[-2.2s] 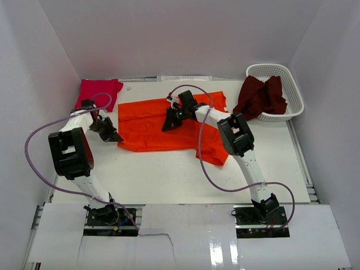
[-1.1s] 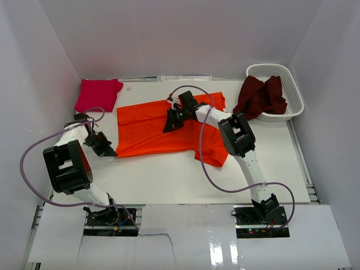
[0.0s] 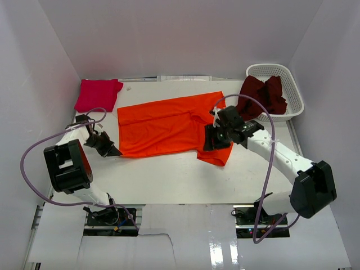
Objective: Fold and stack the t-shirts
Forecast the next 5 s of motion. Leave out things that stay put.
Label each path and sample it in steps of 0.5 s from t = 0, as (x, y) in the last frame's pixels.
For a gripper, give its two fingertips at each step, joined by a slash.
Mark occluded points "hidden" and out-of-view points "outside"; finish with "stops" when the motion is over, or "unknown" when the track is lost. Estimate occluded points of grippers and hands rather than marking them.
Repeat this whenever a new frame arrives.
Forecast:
robot's right gripper: (204, 149)/(212, 148) (225, 164)/(233, 167) (226, 166)/(231, 171) (228, 163)/(230, 172) (226, 159)/(227, 166) (224, 157)/(226, 165) (225, 157)/(226, 165) (225, 158)/(227, 167) (225, 162)/(226, 166) (224, 160)/(225, 164) (223, 160)/(223, 160)

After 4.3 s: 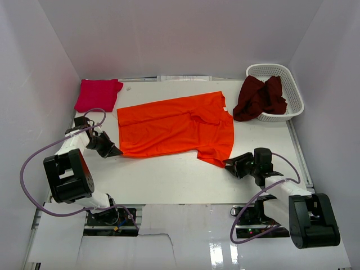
robot's left gripper: (122, 153)/(122, 153) (122, 153)/(122, 153) (122, 153)/(122, 153) (121, 151)/(121, 151) (123, 150)/(123, 150) (127, 150)/(127, 150) (127, 145)/(127, 145) (129, 147)/(129, 147) (127, 138)/(127, 138) (125, 129)/(125, 129) (125, 128)/(125, 128)
robot's right gripper: (224, 161)/(225, 166) (223, 160)/(223, 160) (224, 152)/(224, 152) (239, 156)/(239, 156) (239, 159)/(239, 159) (239, 151)/(239, 151) (242, 137)/(242, 137) (242, 129)/(242, 129) (239, 108)/(239, 108) (230, 98)/(230, 98) (226, 96)/(226, 96)

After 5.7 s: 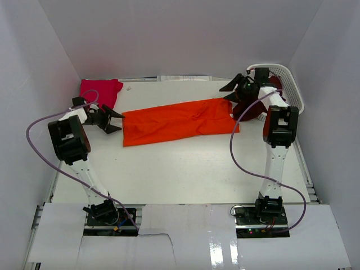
robot's left gripper: (121, 128)/(124, 117) (120, 114)/(126, 102) (151, 129)/(163, 123) (149, 137)/(160, 131) (143, 139)/(154, 132) (142, 138)/(153, 131) (154, 123)/(165, 117) (151, 135)/(164, 130) (128, 131)/(140, 123) (137, 116)/(149, 110) (146, 116)/(158, 113)
robot's right gripper: (220, 90)/(224, 97) (211, 99)/(218, 103) (220, 117)/(220, 117) (224, 126)/(224, 126) (227, 127)/(227, 127) (224, 123)/(225, 123) (204, 106)/(209, 107) (196, 113)/(201, 114) (193, 116)/(198, 117) (179, 125)/(185, 126) (180, 131)/(180, 131)

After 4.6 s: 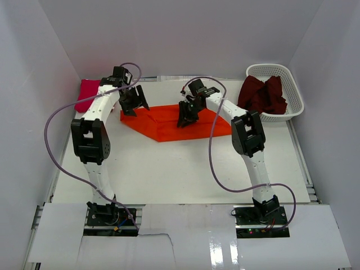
robot's left gripper: (137, 115)/(149, 109) (146, 116)/(158, 113) (152, 117)/(164, 114) (140, 133)/(152, 132) (116, 136)/(129, 132) (116, 139)/(127, 133) (124, 125)/(130, 120) (127, 128)/(133, 123) (128, 125)/(132, 122) (123, 121)/(123, 121) (105, 128)/(120, 121)
robot's right gripper: (178, 126)/(182, 127) (180, 132)/(180, 132) stops

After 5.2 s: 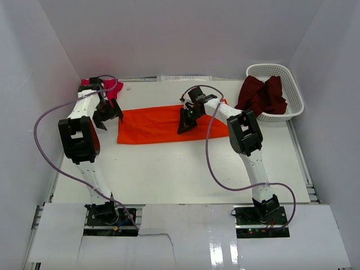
robot's left gripper: (108, 129)/(122, 122) (134, 119)/(144, 111) (147, 122)/(147, 122) (142, 129)/(142, 129) (133, 131)/(133, 131) (122, 131)/(122, 131) (116, 134)/(116, 134) (119, 130)/(119, 130) (124, 136)/(124, 136) (124, 143)/(124, 143) (113, 147)/(113, 147)

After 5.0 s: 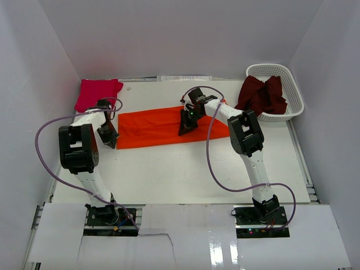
robot's left gripper: (113, 147)/(113, 147) (118, 125)/(118, 125) (147, 128)/(147, 128) (147, 133)/(147, 133) (146, 138)/(146, 138) (145, 142)/(145, 142) (145, 144)/(145, 144) (145, 142)/(145, 142) (138, 115)/(138, 115) (133, 109)/(133, 109) (129, 112)/(129, 112)
robot's right gripper: (180, 135)/(180, 135) (176, 129)/(180, 129) (186, 113)/(194, 113) (191, 118)/(198, 118) (192, 119)/(193, 119) (190, 122)/(191, 122) (186, 118)/(193, 118) (187, 114)/(194, 114) (203, 106)/(203, 106) (220, 122)/(220, 122) (220, 124)/(220, 124)

